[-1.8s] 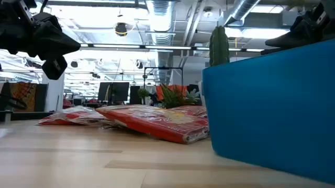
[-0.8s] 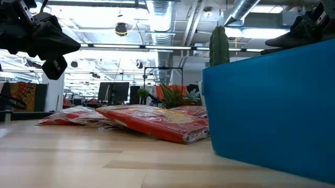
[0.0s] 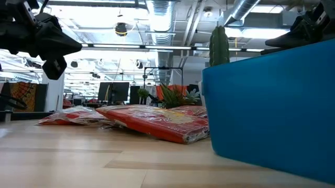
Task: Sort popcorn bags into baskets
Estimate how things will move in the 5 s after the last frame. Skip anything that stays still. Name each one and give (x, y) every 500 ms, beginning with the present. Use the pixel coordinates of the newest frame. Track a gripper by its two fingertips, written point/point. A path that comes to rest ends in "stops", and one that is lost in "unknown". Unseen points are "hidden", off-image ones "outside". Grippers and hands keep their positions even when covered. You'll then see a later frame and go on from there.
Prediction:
red popcorn bag: (189, 112) (189, 112) (189, 112) (189, 112) (189, 112) (189, 112) (189, 112) (188, 112) (183, 103) hidden hidden
red popcorn bag: (107, 116) (107, 116) (107, 116) (107, 116) (107, 116) (107, 116) (107, 116) (107, 116) (103, 118) (102, 119) (101, 119)
robot's left gripper: (82, 46)/(82, 46) (83, 46)/(83, 46) (88, 52)/(88, 52) (88, 54)/(88, 54) (89, 38)/(89, 35) (98, 18)/outside (105, 46)/(111, 26) (101, 63)/(111, 46) (101, 66)/(111, 51) (100, 68)/(110, 53) (98, 69)/(109, 55)
robot's right gripper: (266, 49)/(261, 60) (265, 51)/(261, 59) (263, 50)/(260, 62) (268, 14)/(263, 28) (269, 1)/(265, 13) (235, 27)/(236, 44) (203, 83)/(215, 95) (189, 114)/(204, 123) (194, 110)/(195, 111) (234, 52)/(234, 52) outside

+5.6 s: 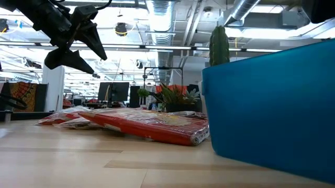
red popcorn bag: (149, 125) (149, 125) (149, 125) (149, 125) (149, 125) (150, 126) (151, 126) (154, 110) (157, 70) (206, 39) (276, 24)
robot's left gripper: (97, 70)/(107, 57) (97, 71)/(107, 57) (95, 71)/(104, 56) (95, 71)/(103, 57) (94, 72)/(103, 57) (93, 74)/(101, 61) (92, 76)/(101, 63) stops
robot's right gripper: outside outside outside (218, 37)/(215, 52) (155, 47)/(157, 68) (147, 93)/(152, 105) (153, 124)/(157, 128) (164, 124)/(164, 125) (162, 59)/(162, 59) (205, 31)/(205, 31) (286, 6)/(287, 6)

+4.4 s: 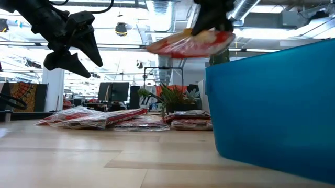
red popcorn bag: (191, 44) (267, 22) (313, 34) hidden hidden hidden hidden hidden hidden hidden hidden
red popcorn bag: (136, 123) (136, 123) (136, 123) (136, 123) (136, 123) (136, 123) (137, 124) (136, 124) (133, 123) (133, 123) (129, 123)
red popcorn bag: (98, 119) (98, 119) (98, 119) (98, 119) (98, 119) (98, 119) (98, 119) (97, 119) (92, 119) (91, 119) (88, 119)
robot's left gripper: (94, 75)/(103, 63) (94, 75)/(103, 63) (94, 74)/(103, 63) (94, 74)/(103, 63) (95, 74)/(104, 62) (128, 67)/(136, 50) (161, 100)/(169, 84) (172, 119)/(180, 104) (168, 123)/(177, 110) stops
robot's right gripper: (195, 35)/(195, 35) (265, 12)/(265, 12) outside outside outside (247, 43)/(257, 54) (210, 81)/(223, 87) (198, 105)/(213, 109) (195, 111)/(210, 115) (188, 119)/(200, 123) (195, 118)/(196, 119)

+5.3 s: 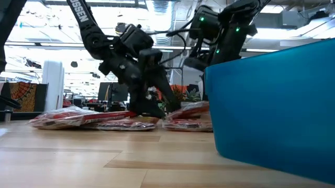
red popcorn bag: (195, 110) (225, 79) (254, 49) (304, 44) hidden hidden hidden hidden hidden hidden hidden
robot's left gripper: (167, 112)/(174, 93) (164, 65)/(167, 41) (153, 35)/(153, 11) (150, 38)/(150, 14) (150, 40)/(151, 17) (150, 41)/(151, 18) (149, 63)/(152, 44) (157, 111)/(161, 101) (165, 109)/(167, 105) (171, 114)/(173, 111) (177, 125)/(179, 121)
robot's right gripper: (203, 108)/(203, 108) (217, 59)/(217, 59) (277, 3)/(277, 5) outside outside outside (254, 29)/(261, 46) (225, 76)/(241, 84) (212, 103)/(231, 109) (206, 117)/(225, 125) (200, 127)/(219, 136)

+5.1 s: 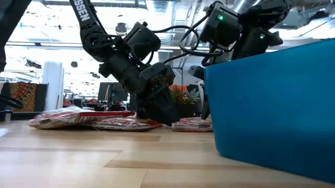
red popcorn bag: (125, 124) (125, 124) (125, 124) (126, 123) (126, 123) (126, 123) (126, 123) (129, 124) (134, 124) (138, 125) (151, 123)
red popcorn bag: (82, 119) (82, 119) (81, 119) (81, 120) (81, 120) (81, 120) (81, 120) (84, 120) (88, 120) (93, 121) (94, 122)
red popcorn bag: (66, 115) (66, 115) (66, 115) (66, 115) (66, 115) (66, 115) (66, 115) (68, 116) (70, 118) (73, 120) (76, 119)
robot's left gripper: (176, 125)/(178, 121) (176, 125)/(178, 121) (171, 84)/(172, 79) (152, 29)/(153, 24) (149, 35)/(150, 31) (143, 40)/(144, 34) (101, 69)/(102, 67) (100, 96)/(101, 96) (110, 116)/(110, 116) (119, 126)/(119, 126) (125, 123)/(125, 123)
robot's right gripper: (200, 128)/(217, 136) (204, 130)/(205, 131) (211, 99)/(211, 99) (272, 42)/(272, 42) outside outside (252, 32)/(258, 46) (181, 70)/(192, 81) (159, 104)/(173, 116) (159, 117)/(174, 128) (166, 122)/(167, 123)

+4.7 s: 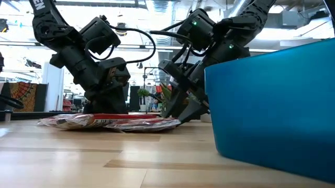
red popcorn bag: (143, 125) (156, 122) (179, 73) (256, 0) (277, 48) hidden hidden hidden hidden hidden hidden
red popcorn bag: (96, 121) (93, 122) (89, 126) (89, 126) (89, 126) (89, 126) (90, 126) (95, 126) (100, 126) (102, 126) (103, 126)
red popcorn bag: (75, 120) (77, 119) (80, 116) (80, 116) (80, 116) (80, 116) (82, 116) (96, 115) (107, 115) (110, 115) (112, 115)
robot's left gripper: (123, 124)/(123, 124) (126, 110)/(126, 110) (116, 72)/(116, 72) (107, 73)/(107, 72) (106, 75)/(106, 75) (92, 87)/(92, 87) (58, 117)/(58, 117) (68, 127)/(68, 127) (81, 131)/(81, 131) (85, 129)/(85, 129) (92, 124)/(92, 124)
robot's right gripper: (162, 119)/(172, 127) (166, 116)/(166, 116) (183, 67)/(183, 67) outside (311, 45)/(310, 46) (320, 16)/(314, 47) (207, 43)/(214, 56) (153, 73)/(162, 85) (125, 93)/(135, 104) (126, 104)/(140, 118) (122, 111)/(135, 125)

